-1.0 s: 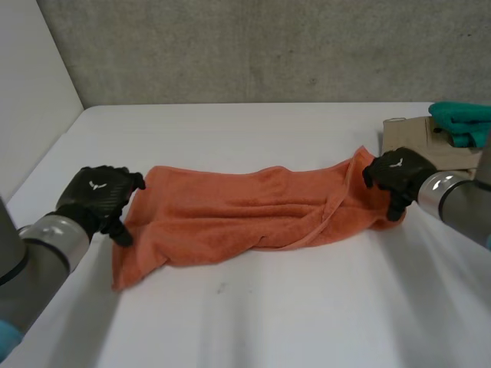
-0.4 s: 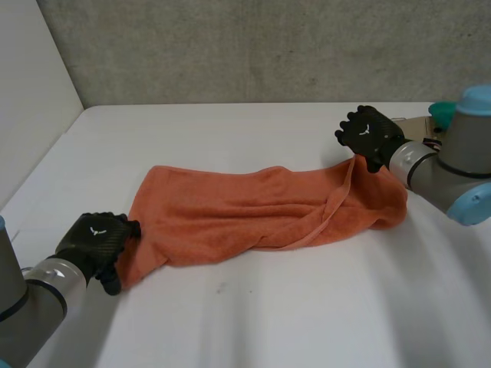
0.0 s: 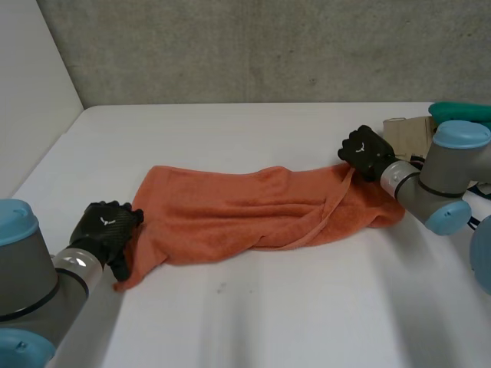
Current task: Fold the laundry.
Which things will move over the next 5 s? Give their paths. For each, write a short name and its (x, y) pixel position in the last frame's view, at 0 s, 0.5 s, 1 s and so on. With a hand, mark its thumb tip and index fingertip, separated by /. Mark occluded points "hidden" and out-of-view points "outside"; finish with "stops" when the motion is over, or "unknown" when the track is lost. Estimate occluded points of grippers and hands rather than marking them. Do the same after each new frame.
orange towel: (252, 212) (275, 196) (219, 196) (224, 196) (229, 196) (233, 196) (236, 195) (252, 182) (257, 142) (251, 92) (243, 185)
left robot hand: (123, 277)/(140, 220) (114, 206)/(121, 184) (38, 165)/(42, 135) (63, 198)/(66, 167) (87, 232)/(90, 199) (89, 236)/(94, 204) (85, 233)/(94, 203) (48, 176)/(57, 143) (54, 130)/(56, 103) (70, 100)/(64, 74) (105, 231)/(111, 186)
right robot hand: (365, 176)/(343, 157) (401, 127)/(380, 103) (471, 117)/(450, 97) (435, 160)/(413, 138) (399, 204)/(376, 179) (395, 210)/(374, 185) (400, 206)/(381, 181) (474, 107)/(453, 82) (459, 127)/(435, 103) outside (399, 192)/(379, 163)

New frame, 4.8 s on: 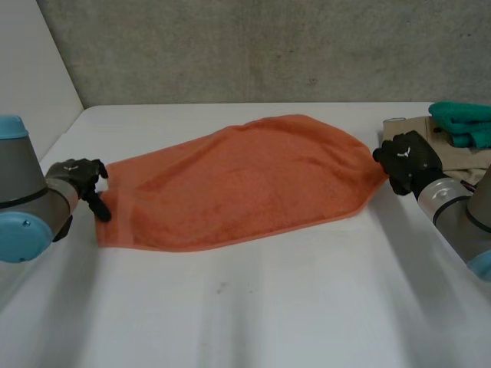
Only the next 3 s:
orange towel: (242, 185) (244, 185) (247, 182) (250, 178) (253, 176) (259, 227) (255, 227)
left robot hand: (105, 218)/(105, 176) (104, 250)/(121, 202) (113, 241)/(134, 197) (121, 221)/(140, 187) (122, 207)/(139, 183) (71, 278)/(93, 249) (78, 221)/(92, 191)
right robot hand: (397, 189)/(377, 160) (401, 195)/(382, 167) (400, 203)/(382, 174) (400, 208)/(380, 179) (401, 210)/(381, 181) (462, 258)/(439, 236) (447, 211)/(421, 189)

